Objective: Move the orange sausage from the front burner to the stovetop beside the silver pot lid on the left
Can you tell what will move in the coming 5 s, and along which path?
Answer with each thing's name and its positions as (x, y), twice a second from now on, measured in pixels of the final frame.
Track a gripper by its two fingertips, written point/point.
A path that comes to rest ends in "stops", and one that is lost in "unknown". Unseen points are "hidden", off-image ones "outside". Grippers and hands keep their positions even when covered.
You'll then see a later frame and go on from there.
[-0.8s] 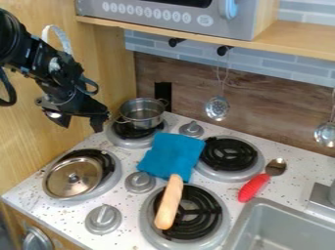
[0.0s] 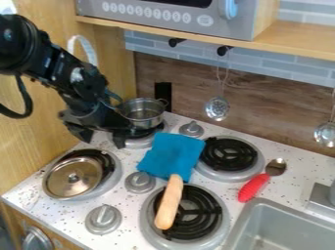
orange sausage: (169, 202) (169, 202) (169, 202) (169, 202) (169, 202) (166, 202) (163, 203) (145, 195) (117, 182) (100, 181) (98, 186)
black robot gripper: (87, 142)/(120, 148) (120, 157)/(153, 163) (137, 171)/(171, 178) (140, 189)/(174, 197) (146, 199)/(179, 208) (147, 202)/(175, 210) (148, 206)/(171, 213) (130, 199)/(151, 206) (100, 186)/(122, 193) (83, 185)/(104, 192) (81, 188)/(102, 196)

